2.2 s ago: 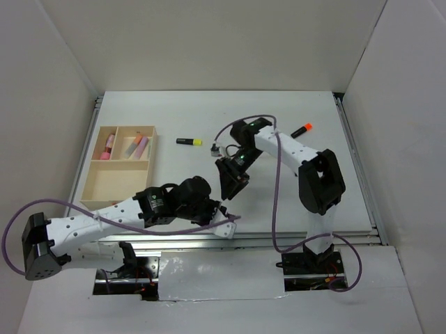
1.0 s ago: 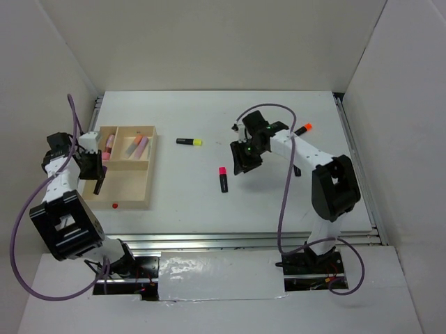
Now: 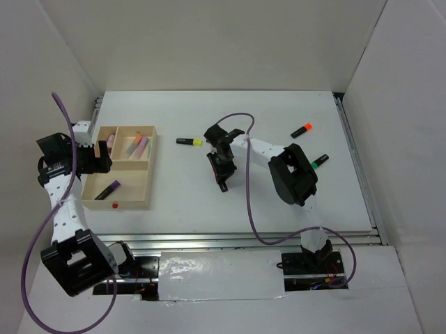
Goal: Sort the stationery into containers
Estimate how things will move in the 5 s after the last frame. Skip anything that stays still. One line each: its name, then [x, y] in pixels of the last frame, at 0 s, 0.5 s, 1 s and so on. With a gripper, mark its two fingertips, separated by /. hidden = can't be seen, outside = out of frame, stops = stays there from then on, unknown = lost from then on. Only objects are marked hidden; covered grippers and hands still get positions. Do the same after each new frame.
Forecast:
pink-capped highlighter: [220, 180] [211, 162] [197, 160] [194, 162] [189, 166] [145, 172] [116, 180] [124, 185] [130, 186] stops
robot's left gripper: [88, 160]/[111, 161] [146, 153]/[160, 155] [179, 146]/[189, 144] [183, 146]/[190, 144] [188, 151]/[190, 150] [137, 136]/[141, 136] [117, 171]/[121, 171] [125, 170]/[130, 171] [116, 154]/[130, 159] [163, 128]/[170, 139] [184, 127]/[190, 135]
robot's right gripper: [220, 181]/[224, 180] [209, 165]/[213, 163] [194, 162]/[199, 161] [191, 164]/[195, 162] [187, 166]/[191, 164] [204, 156]/[214, 152] [213, 157]/[222, 153] [214, 158]/[224, 154] [216, 157]/[226, 153] [222, 158]/[232, 155] [229, 160]/[239, 157]

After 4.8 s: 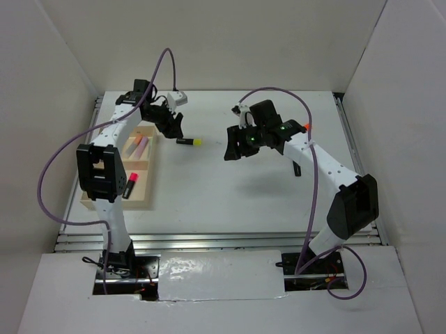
yellow-capped highlighter: [189, 142] [189, 142] [189, 143] [192, 146] [193, 145] [193, 145] hidden [182, 141] [164, 137] [111, 180] [103, 184]
robot's left gripper: [177, 127]/[183, 136] [186, 130]/[193, 136] [185, 139]/[193, 143] [184, 155]/[193, 159] [182, 154]/[195, 157] [188, 157]/[201, 157] [187, 151]/[198, 151] [186, 153]/[192, 153] [164, 138]/[172, 139] [108, 181]/[115, 181] [99, 184]/[106, 183]
robot's right gripper: [225, 158]/[235, 155] [230, 160]/[240, 158] [230, 161]/[240, 158] [228, 163]/[237, 160] [228, 162]/[237, 160] [228, 163]/[238, 160] [230, 165]/[239, 162] [230, 164]/[240, 162] [251, 155]/[261, 153] [262, 163]/[271, 161] [270, 162]/[280, 162]

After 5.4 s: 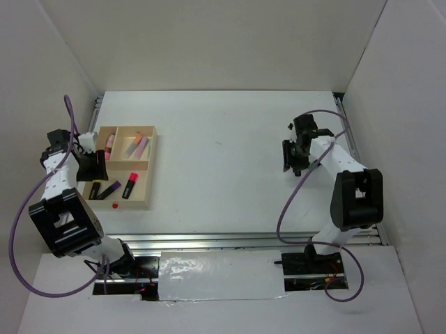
blue-capped highlighter: [296, 164] [296, 164] [291, 161] [277, 153] [252, 152] [245, 146] [241, 146] [166, 136] [138, 157] [119, 179] [115, 185]
robot's left gripper: [92, 179]/[107, 178] [93, 169]/[116, 171] [103, 156]/[125, 161] [174, 151]/[189, 159] [213, 146]/[228, 152] [232, 145]/[246, 150] [242, 150]/[244, 150] [172, 139]/[175, 139] [123, 177]/[127, 177] [118, 182]/[123, 182] [111, 179]/[130, 178]
robot's right gripper: [285, 170]/[293, 170] [294, 162]/[302, 163] [294, 161]/[299, 161] [273, 148]/[278, 148] [249, 146]/[254, 147] [243, 140]/[249, 142] [238, 140]/[244, 142] [286, 135]/[299, 135] [306, 148]/[319, 144] [301, 138]/[316, 142] [291, 118]/[303, 125]

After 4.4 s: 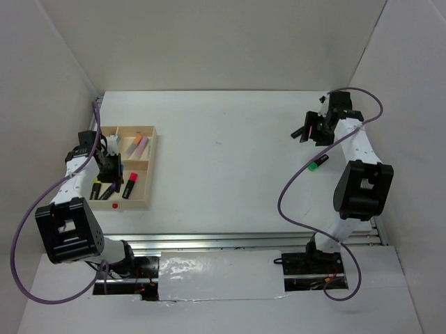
blue-capped highlighter: [119, 178] [115, 184] [114, 186] [114, 186] [114, 186] [114, 186] [114, 186] [114, 186] hidden hidden hidden
orange-capped highlighter: [301, 130] [301, 130] [301, 130] [301, 130] [301, 130] [306, 131] [305, 133] [253, 150] [209, 153] [196, 153] [188, 154]
robot's left gripper: [119, 181]/[122, 181] [111, 181]/[130, 180] [115, 175]/[137, 174] [115, 176]/[137, 175] [112, 178]/[134, 176] [108, 175]/[130, 173] [107, 171]/[128, 168] [132, 153]/[147, 150] [175, 154]/[186, 150] [177, 152]/[187, 146] [180, 154]/[187, 150]
robot's right gripper: [301, 141]/[315, 144] [291, 117]/[304, 123] [298, 128]/[309, 136] [296, 126]/[308, 131] [295, 132]/[309, 135] [305, 134]/[312, 137] [304, 136]/[309, 138] [251, 151]/[256, 151] [208, 158]/[213, 155] [193, 159]/[199, 155] [185, 159]/[190, 156]

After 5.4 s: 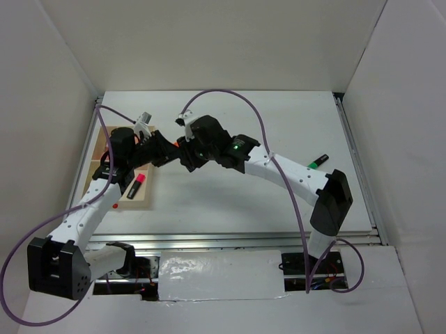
orange-capped highlighter: [184, 157] [144, 163] [127, 172] [125, 178] [123, 182] stops
green-capped highlighter: [318, 162] hidden [318, 162] [318, 162] [318, 162] [318, 162] [318, 162] [303, 164] [262, 177] [234, 194] [222, 206]
robot's left gripper: [184, 153]/[186, 151] [144, 150]/[148, 149] [125, 170]/[130, 170] [122, 174]/[127, 175] [116, 176]/[134, 177] [113, 175]/[132, 175] [107, 174]/[126, 174] [111, 170]/[129, 171] [146, 160]/[157, 177] [198, 188]/[194, 211] [214, 192]/[211, 210]
robot's right gripper: [182, 162]/[187, 158] [226, 145]/[241, 138] [274, 150]/[289, 149] [306, 155]/[322, 161] [316, 161]/[330, 168] [314, 160]/[327, 167] [314, 164]/[320, 167] [305, 165]/[310, 168] [259, 179]/[263, 179] [234, 197]/[237, 196] [224, 209]/[226, 208]

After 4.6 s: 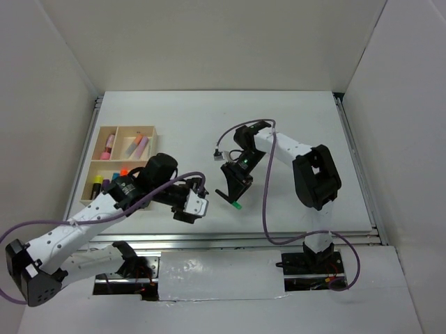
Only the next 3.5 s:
green-capped highlighter: [229, 199] [222, 206] hidden hidden [124, 167] [120, 175] [126, 184] [131, 198]
robot's left gripper: [208, 193]/[202, 216] [217, 195]/[213, 212] [219, 202]/[216, 213] [201, 189]/[201, 194] [121, 172]/[125, 173] [124, 177]/[127, 177] [124, 180]/[133, 179] [142, 139]/[162, 151]
robot's right gripper: [230, 202]/[233, 201] [223, 209]/[224, 207] [221, 208]/[222, 207] [231, 190]/[233, 189] [272, 168]/[279, 167] [288, 172]/[298, 171] [293, 170]/[304, 170] [294, 166]/[317, 163]

